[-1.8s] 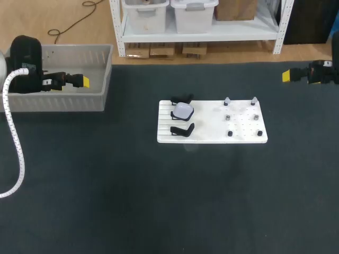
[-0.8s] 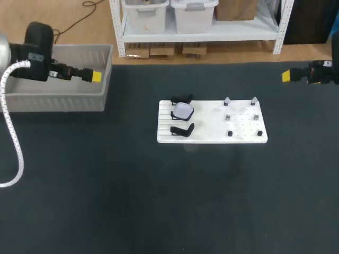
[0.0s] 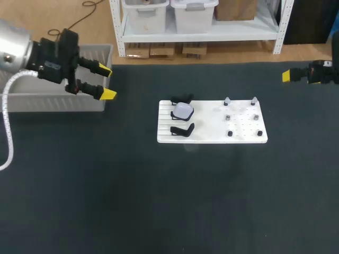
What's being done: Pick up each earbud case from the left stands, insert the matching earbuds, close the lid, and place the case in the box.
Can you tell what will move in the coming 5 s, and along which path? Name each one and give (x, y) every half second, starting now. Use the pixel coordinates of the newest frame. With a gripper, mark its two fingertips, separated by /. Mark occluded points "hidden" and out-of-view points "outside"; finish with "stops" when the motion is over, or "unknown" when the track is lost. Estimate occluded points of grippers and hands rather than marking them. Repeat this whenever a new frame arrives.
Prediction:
robot's left gripper: (109, 74)/(113, 94) (123, 77)/(125, 95) (132, 80)/(130, 99) (153, 84)/(149, 105) (161, 95)/(156, 114) (168, 99)/(166, 119) (174, 103)/(173, 119) (178, 105)/(176, 118) (179, 107)/(178, 117) stops

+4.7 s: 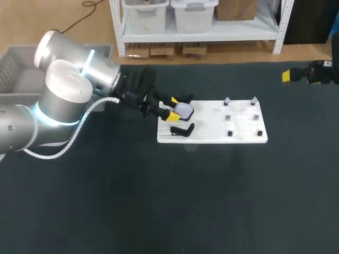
lavender earbud case: (183, 111) (183, 111) (183, 111) (181, 103) (174, 87) (169, 81) (170, 81) (172, 84) (174, 87) (175, 90) (175, 90)
robot's left gripper: (179, 107)/(179, 117) (181, 108)/(180, 118) (182, 110)/(181, 117) (180, 104)/(179, 109) (175, 86)/(174, 92) (169, 82)/(168, 88) (170, 82)/(168, 88) (176, 86)/(176, 92) (177, 88)/(177, 95) stops
robot's right gripper: (284, 79)/(308, 81) (284, 79)/(308, 81) (284, 79)/(308, 81) (284, 79)/(308, 81) (284, 79)/(308, 81) (284, 79)/(308, 81) (282, 73)/(306, 74) (257, 73)/(279, 71) (233, 90)/(255, 83) (205, 97)/(230, 87) (184, 97)/(210, 85)

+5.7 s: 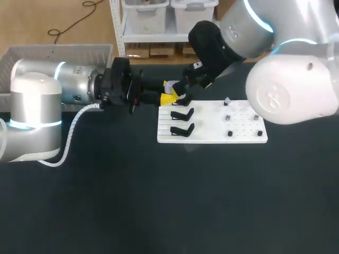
robot's right gripper: (177, 96)/(202, 86) (177, 91)/(203, 82) (188, 71)/(214, 62) (225, 81)/(253, 66) (240, 95)/(267, 81) (239, 95)/(266, 81) (249, 93)/(278, 82) (248, 102)/(274, 89) (251, 101)/(263, 96) (251, 103)/(262, 97) (252, 103)/(261, 99)

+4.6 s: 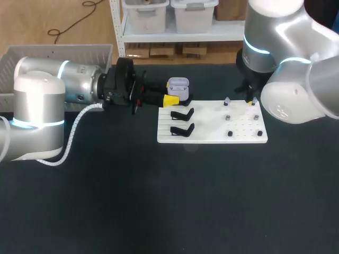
lavender earbud: (254, 101) (254, 101) (255, 96) (255, 91) (245, 78) (231, 67) (224, 66) (208, 67) (193, 68) (191, 68) (190, 68)
robot's right gripper: (251, 102)/(261, 98) (252, 103)/(260, 99) (254, 103)/(258, 100) (253, 96)/(258, 94) (246, 79)/(252, 77) (227, 66)/(233, 64) (228, 67)/(234, 65) (215, 60)/(222, 56) (191, 69)/(198, 67) (190, 68)/(197, 66) (187, 67)/(195, 67)

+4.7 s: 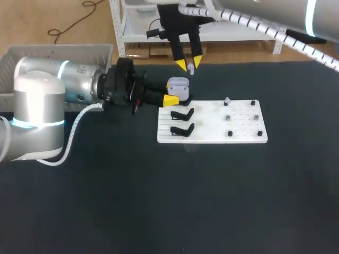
lavender earbud: (191, 68) (189, 67) (188, 67) (186, 69) (184, 74) (181, 79) (180, 82) (181, 83) (182, 85) stops
robot's right gripper: (189, 68)/(196, 67) (185, 66)/(192, 66) (186, 67)/(194, 67) (183, 69)/(190, 70) (181, 74)/(187, 76) (179, 80)/(185, 81) (179, 82)/(185, 83) (180, 83)/(186, 84) (181, 84)/(187, 84) (174, 82)/(190, 83) (187, 58)/(223, 63)

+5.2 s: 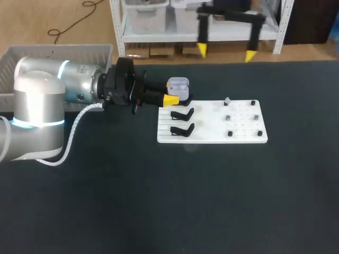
robot's right gripper: (208, 56)/(246, 62) (233, 54)/(269, 61) (235, 53)/(269, 63) (237, 42)/(269, 52) (235, 62)/(267, 70) (226, 75)/(257, 82) (223, 76)/(254, 84) (223, 78)/(253, 87) (227, 86)/(256, 97) (225, 94)/(248, 104) (222, 97)/(235, 103)

